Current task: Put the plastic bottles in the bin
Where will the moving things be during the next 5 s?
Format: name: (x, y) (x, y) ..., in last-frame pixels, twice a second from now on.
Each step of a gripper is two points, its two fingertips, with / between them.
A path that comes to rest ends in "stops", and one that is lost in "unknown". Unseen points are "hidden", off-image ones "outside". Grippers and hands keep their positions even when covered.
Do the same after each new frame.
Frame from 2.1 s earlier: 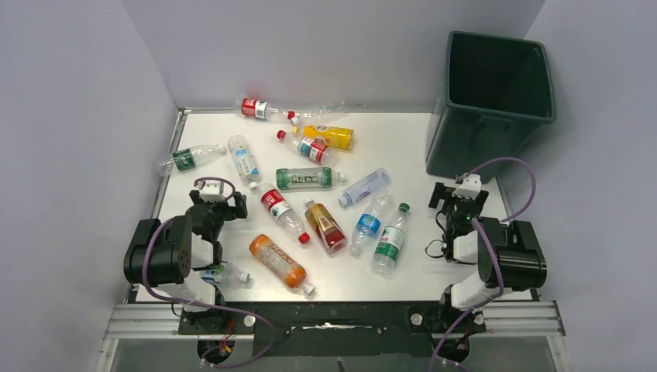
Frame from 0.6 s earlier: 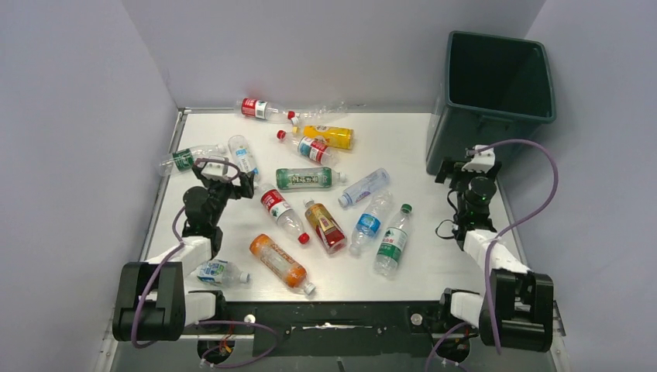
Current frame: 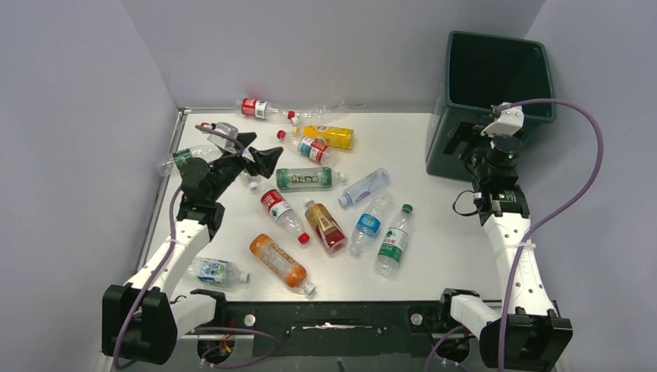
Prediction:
robot's left gripper: (256, 134)/(281, 147) (261, 133)/(282, 136) (276, 141)/(294, 142) (283, 160)/(302, 156) (271, 166)/(297, 161) (272, 168)/(296, 163) (265, 175)/(290, 168) (273, 180)/(299, 174) (279, 178)/(305, 176) stops
robot's right gripper: (451, 133)/(484, 139) (438, 145)/(462, 157) (438, 167)/(462, 182) (409, 195)/(434, 207) (385, 212)/(409, 222) (384, 220)/(408, 230) (381, 226)/(406, 236) (380, 228)/(404, 237) (378, 230)/(402, 239) (379, 232)/(398, 239) (384, 229)/(396, 233)

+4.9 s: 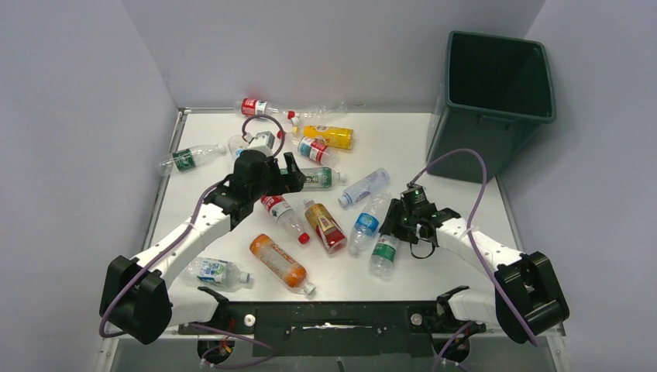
clear bottle with green cap and label: (387, 244) (390, 225) (389, 223) (387, 223) (383, 209) (383, 160) (418, 99) (479, 66) (509, 62) (479, 86) hidden
robot's right gripper: (383, 232)/(396, 236) (385, 212)/(399, 216) (384, 212)/(397, 215) (382, 215)/(395, 217) (375, 206)/(389, 206) (366, 156)/(380, 154) (404, 91)/(420, 90) (483, 54)/(501, 58) (508, 48)/(524, 54) (483, 61)/(511, 72) (442, 89)/(477, 93)

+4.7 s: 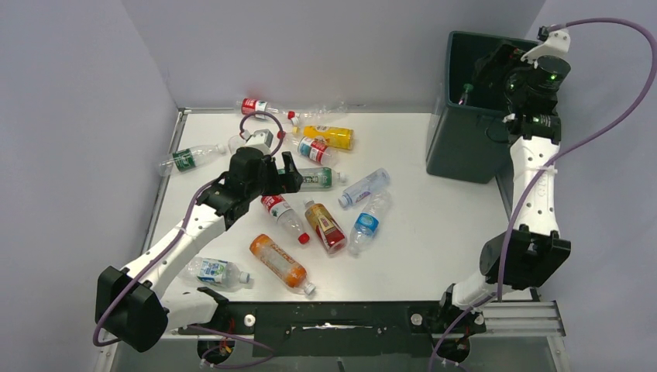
robot's left gripper: (274, 180)/(302, 178) (278, 182)/(305, 180) (278, 183)/(305, 183) (284, 188)/(310, 189) (289, 194)/(315, 192) (277, 193)/(303, 189) (274, 199)/(301, 197) (271, 204)/(298, 201) stops
robot's right gripper: (478, 61)/(509, 71) (383, 138)/(414, 134) (340, 214)/(367, 202) (340, 231)/(366, 220) (338, 234)/(363, 223) (337, 239)/(362, 229) (338, 242)/(363, 236) (334, 236)/(361, 230) (337, 241)/(363, 235) (344, 236)/(370, 233) (343, 236)/(369, 231)

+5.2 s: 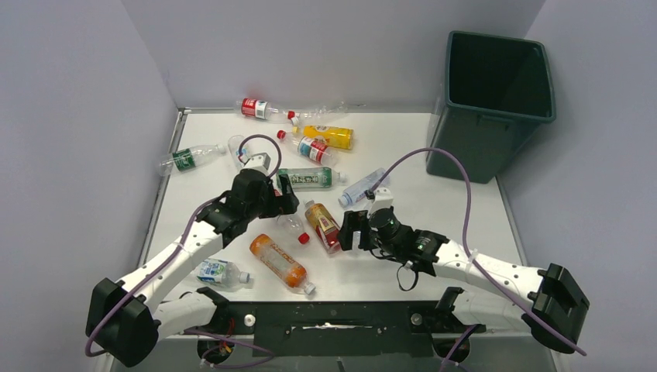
robot's right gripper: (339, 235)/(365, 231) (338, 238)/(364, 235) (337, 236)/(364, 232) (355, 219)/(384, 219) (357, 220)/(387, 221) (360, 228)/(388, 229) (361, 229)/(387, 230) (365, 232)/(385, 233) (365, 231)/(385, 232) stops

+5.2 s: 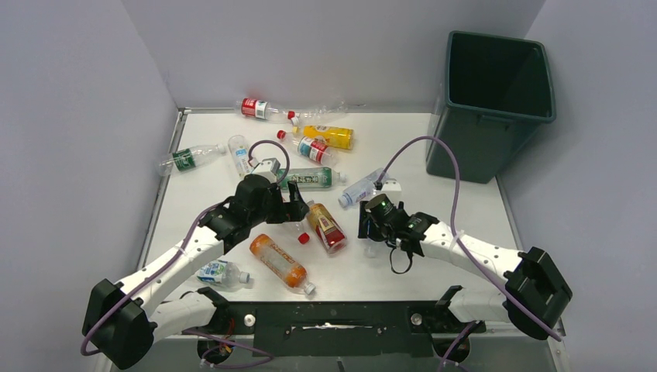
clear bottle with bright blue label: (372, 222) (372, 221) (372, 221) (372, 220) (372, 216) (371, 202) (371, 191) (370, 186) (370, 181) (372, 165) (379, 127)
robot's right gripper: (363, 228)/(382, 228) (363, 227)/(381, 227) (363, 227)/(381, 226) (362, 226)/(380, 226) (363, 226)/(381, 225) (362, 213)/(381, 212) (361, 206)/(380, 204) (360, 201)/(380, 199) (359, 197)/(379, 194) (360, 183)/(380, 180) (369, 139)/(391, 137)

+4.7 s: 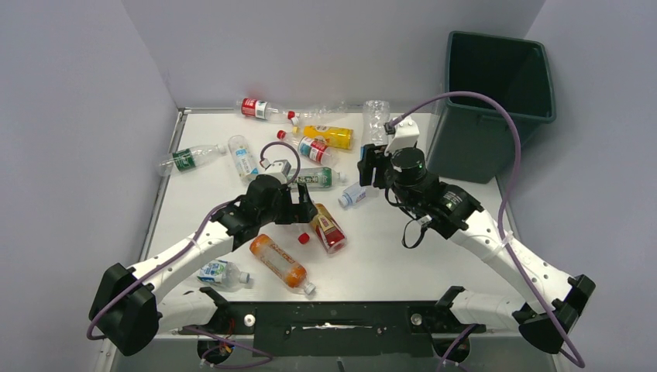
clear bottle with bright blue label: (374, 146) (383, 112) (377, 116) (372, 119) (368, 123) (363, 126) (362, 133) (367, 129) (431, 78) (459, 63) (476, 59)
robot's right gripper: (362, 162)/(383, 159) (369, 131)/(391, 128) (363, 136)/(384, 132) (353, 150)/(373, 145) (354, 143)/(374, 138) (351, 146)/(371, 141) (350, 153)/(370, 148) (356, 147)/(377, 142) (409, 94)/(432, 94) (493, 64)/(519, 69) (486, 64)/(506, 70)

